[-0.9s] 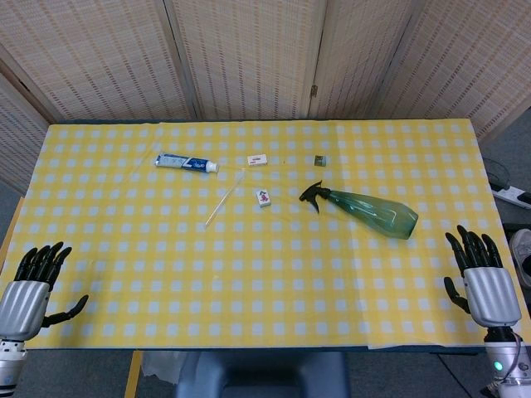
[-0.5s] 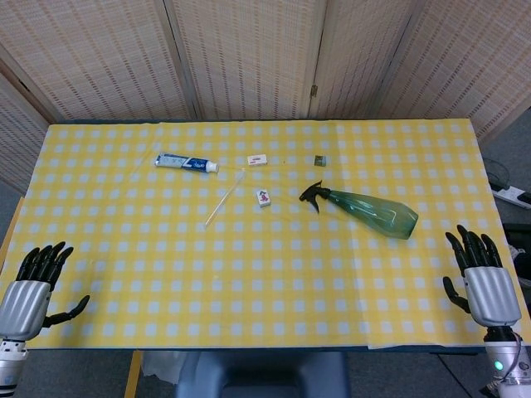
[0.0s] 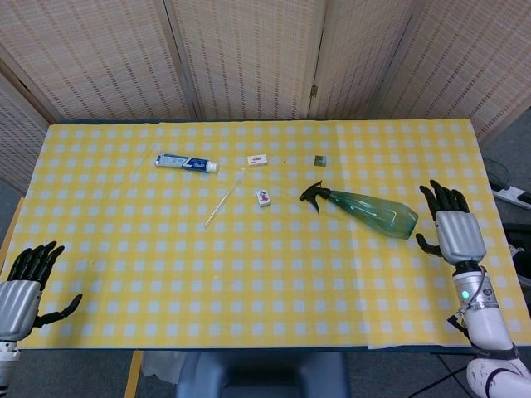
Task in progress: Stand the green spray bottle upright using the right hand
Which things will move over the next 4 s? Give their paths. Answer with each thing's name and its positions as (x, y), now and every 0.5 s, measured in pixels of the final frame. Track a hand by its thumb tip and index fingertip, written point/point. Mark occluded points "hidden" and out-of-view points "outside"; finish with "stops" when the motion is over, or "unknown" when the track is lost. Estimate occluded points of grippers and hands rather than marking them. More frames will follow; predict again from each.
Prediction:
green spray bottle: (372, 211) (372, 211) (372, 211) (369, 211) (358, 203) (339, 201) (343, 218) (349, 229) (354, 230)
left hand: (81, 294)/(64, 246) (70, 293)/(51, 245) (64, 292)/(44, 243) (65, 292)/(46, 243) (68, 292)/(49, 243) (70, 293)/(51, 244) (71, 294)/(53, 245) (73, 295)/(56, 246) (75, 296)/(58, 247)
right hand: (417, 235)/(421, 187) (378, 222)/(381, 179) (350, 216)/(352, 176) (339, 213)/(340, 179) (330, 200)/(334, 173) (324, 198)/(331, 172) (333, 218)/(341, 184) (346, 233)/(358, 192) (357, 239)/(375, 193)

